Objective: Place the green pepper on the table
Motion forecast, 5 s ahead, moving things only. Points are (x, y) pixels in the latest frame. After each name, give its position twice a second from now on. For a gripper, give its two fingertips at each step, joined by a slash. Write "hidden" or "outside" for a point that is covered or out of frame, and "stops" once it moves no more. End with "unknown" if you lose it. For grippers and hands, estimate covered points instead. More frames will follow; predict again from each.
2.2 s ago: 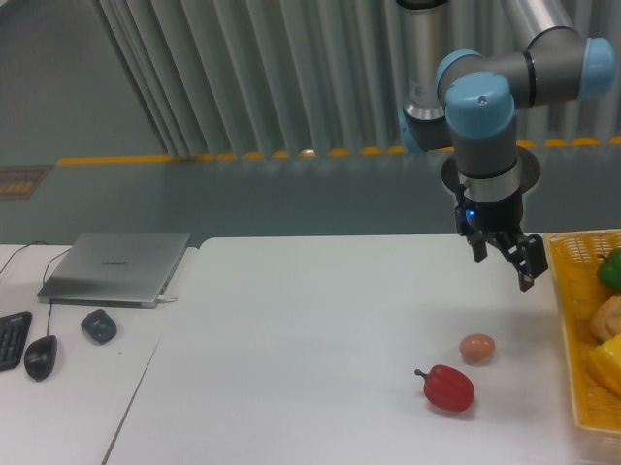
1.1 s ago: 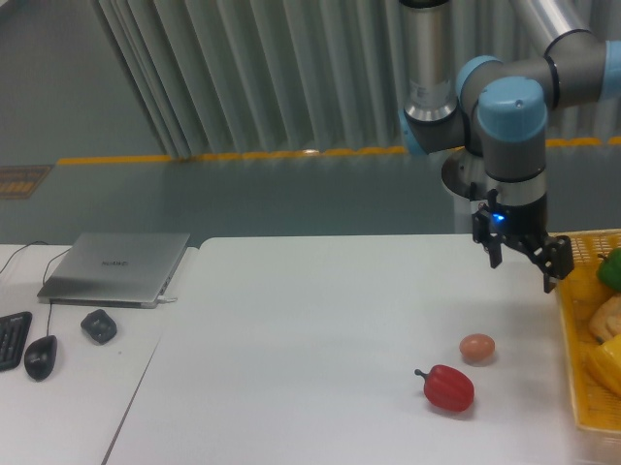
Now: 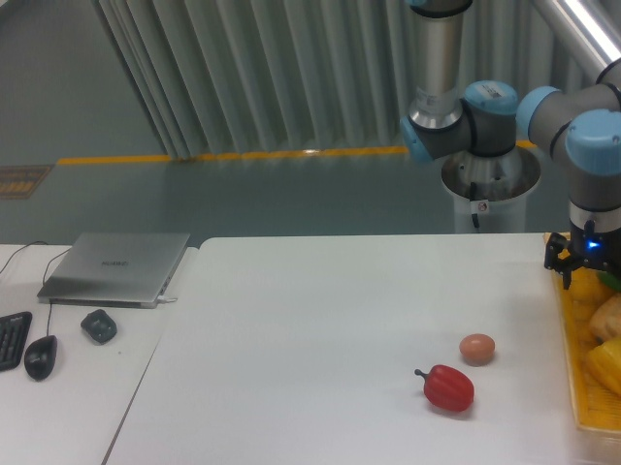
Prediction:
gripper: outside/(571, 289) outside/(580, 251) outside/(599, 231) outside/(596, 238) outside/(591, 250) outside/(601, 245) outside/(615, 237) outside/(619, 240) outside/(619, 244) outside outside

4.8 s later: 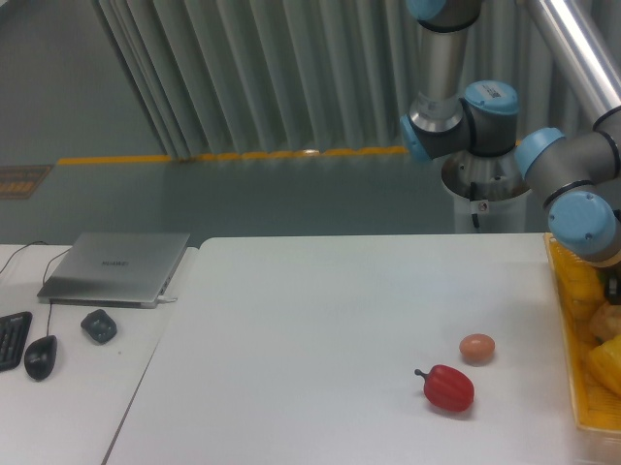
gripper: outside outside outside outside outside outside outside outside outside/(618, 241) (619, 291)/(611, 243) (616, 293)/(607, 245)

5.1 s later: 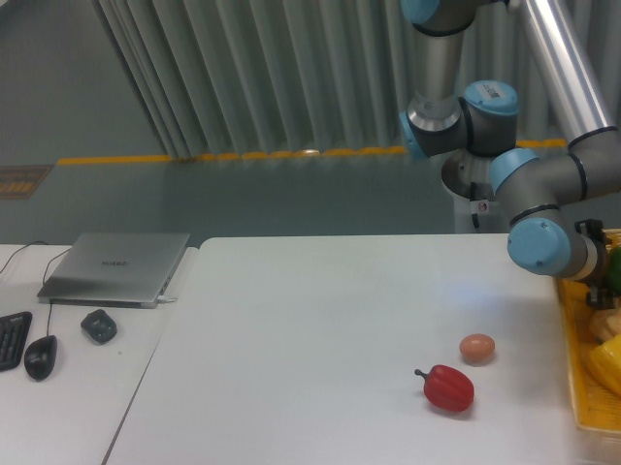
green bell pepper: (617, 269) (617, 269) hidden hidden hidden hidden hidden hidden (595, 252) (558, 257) (522, 263)
gripper: (616, 292)/(608, 245) (619, 294)/(611, 246) outside/(616, 244) outside/(618, 243) outside/(619, 242) outside outside outside (611, 265)/(598, 235) (571, 269)/(551, 242) (537, 273)/(513, 247)

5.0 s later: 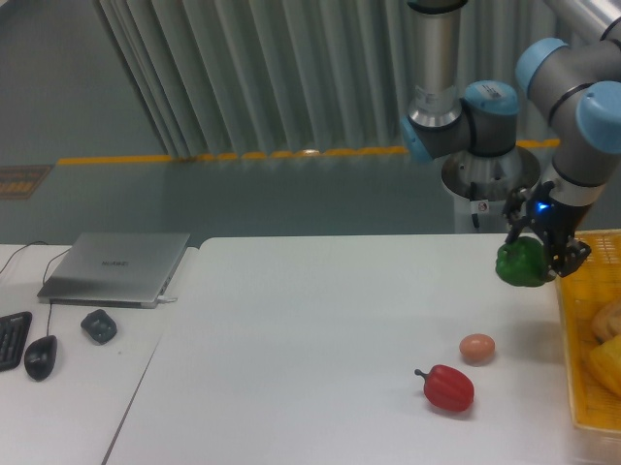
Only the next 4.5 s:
green bell pepper: (522, 263) (493, 277) (476, 290) (459, 297) (437, 303) (428, 310) (430, 319) (431, 328) (430, 336) (430, 341)
brown egg: (477, 348) (477, 348) (477, 348) (477, 348) (477, 348) (477, 348) (477, 348) (480, 349) (488, 351) (493, 353)
gripper: (537, 273)/(513, 247) (504, 285)/(477, 263) (497, 295)/(467, 279) (472, 302)/(443, 287) (447, 308)/(420, 293) (436, 310)/(411, 294) (441, 314)/(407, 293) (442, 312)/(404, 289) (469, 314)/(427, 292) (500, 310)/(462, 282)

